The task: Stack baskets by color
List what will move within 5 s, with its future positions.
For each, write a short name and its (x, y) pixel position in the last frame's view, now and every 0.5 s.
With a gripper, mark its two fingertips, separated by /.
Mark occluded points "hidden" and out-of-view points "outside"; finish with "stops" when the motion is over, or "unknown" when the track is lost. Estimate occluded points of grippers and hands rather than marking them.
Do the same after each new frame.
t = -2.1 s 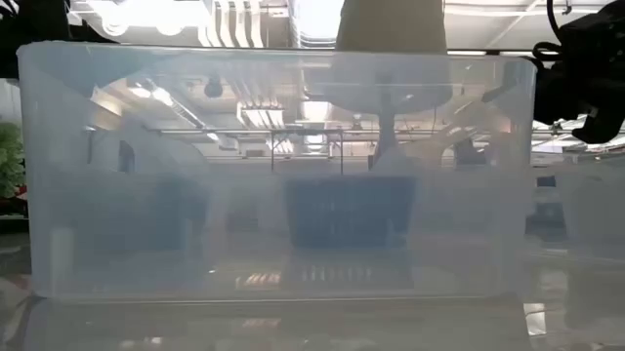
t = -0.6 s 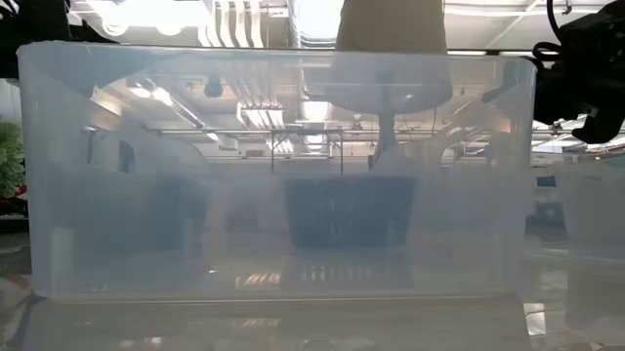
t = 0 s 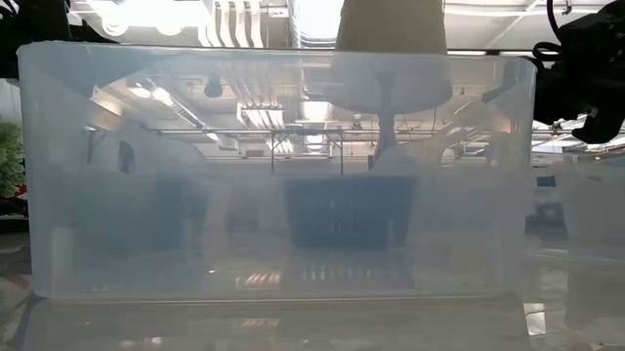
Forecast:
robot's left gripper: (148, 61)/(148, 58) (148, 61)/(148, 58) (148, 61)/(148, 58) (148, 56)/(147, 48) (145, 40)/(144, 31) (139, 23)/(138, 14) (136, 18)/(135, 9) (138, 21)/(137, 12) stops
robot's right gripper: (479, 116)/(479, 116) (479, 116)/(479, 116) (475, 117)/(474, 116) (475, 117)/(475, 117) (469, 75)/(469, 75) (483, 12)/(483, 12) outside outside outside outside outside

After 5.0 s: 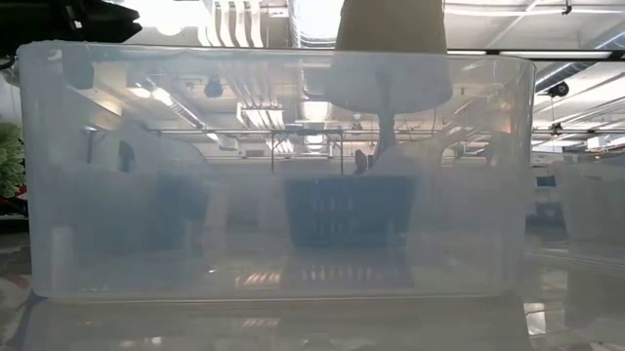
small clear plastic bin: (584, 210) (584, 208) (583, 205) (579, 178) (556, 114) (492, 69) (443, 76) (415, 102) (437, 148) (449, 180) (449, 187)
robot's right gripper: outside outside outside outside outside outside (410, 23)/(410, 23) (398, 50)/(398, 50) (421, 82)/(421, 82) (440, 103)/(440, 103) (437, 104)/(437, 104)

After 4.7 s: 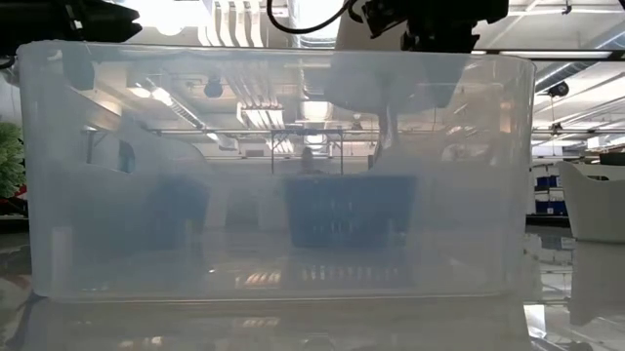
small clear plastic bin: (449, 184) (449, 188) (449, 191) (449, 193) stops
robot's left gripper: (140, 23)/(140, 15) (140, 23)/(140, 15) (140, 23)/(140, 15) (140, 23)/(140, 15) (140, 23)/(140, 15) (140, 23)/(140, 15) (140, 23)/(140, 15) (140, 23)/(140, 15) (141, 23)/(140, 14) outside outside
robot's right gripper: (440, 104)/(440, 104) (433, 104)/(433, 104) (430, 104)/(430, 104) (428, 104)/(428, 104) (429, 106)/(428, 105) (426, 97)/(424, 97) (422, 96)/(422, 96) (422, 110)/(422, 110) (427, 100)/(427, 100) (416, 77)/(416, 77) (443, 67)/(443, 67)

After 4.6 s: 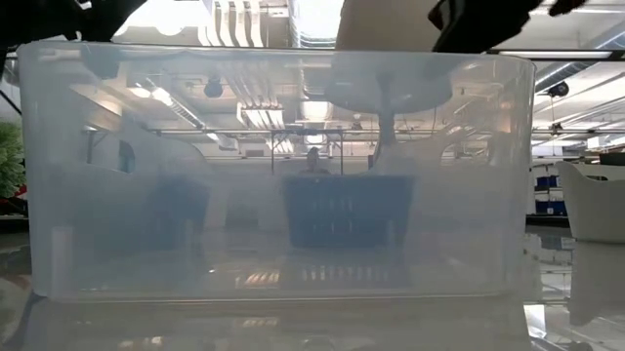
robot's left gripper: outside outside outside outside (305, 61)/(307, 52) (266, 144)/(253, 144) (287, 165)/(263, 171) (296, 174)/(271, 183) (301, 181)/(277, 191) (299, 191)/(275, 201) (292, 194)/(283, 197)
robot's right gripper: (422, 74)/(422, 74) (446, 68)/(446, 68) (453, 61)/(453, 61) (469, 47)/(469, 47) (469, 53)/(469, 53) (469, 53)/(469, 53) (469, 54)/(469, 54) stops

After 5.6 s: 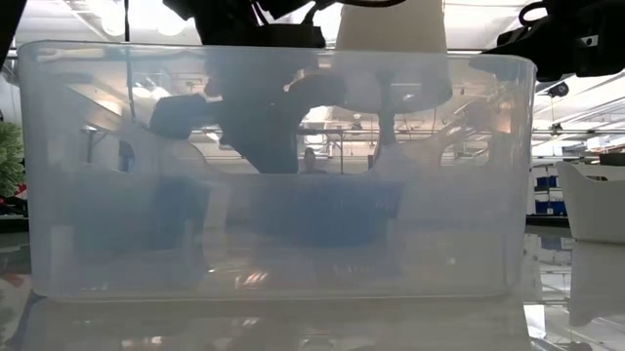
blue slotted basket: (327, 211) (325, 142) (234, 73) (188, 122) (151, 160) stops
robot's left gripper: (291, 191)/(290, 191) (290, 126)/(290, 127) (189, 51)/(188, 51) (120, 74)/(120, 74) (99, 130)/(98, 130) (112, 127)/(99, 130) (118, 119)/(98, 122) (166, 50)/(152, 47) (198, 86)/(203, 79) (188, 110)/(196, 106) (185, 131)/(193, 129)

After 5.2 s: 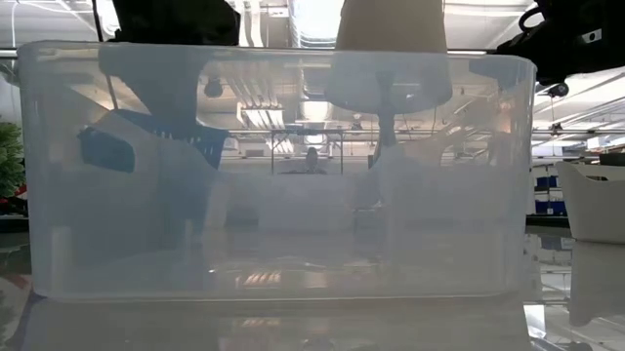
blue slotted basket: (151, 159) (151, 159) (142, 153) (144, 146) (143, 148) (144, 151) (143, 158) (144, 167) (144, 168) (144, 170) (149, 199)
robot's left gripper: (182, 139)/(190, 137) (186, 137)/(187, 137) (130, 116)/(130, 116) (128, 105)/(127, 105) (143, 112)/(125, 109) (148, 114)/(130, 113) (148, 107)/(136, 107) (134, 122)/(126, 121) (142, 108)/(123, 101) (165, 107)/(155, 104) (152, 136)/(137, 135)

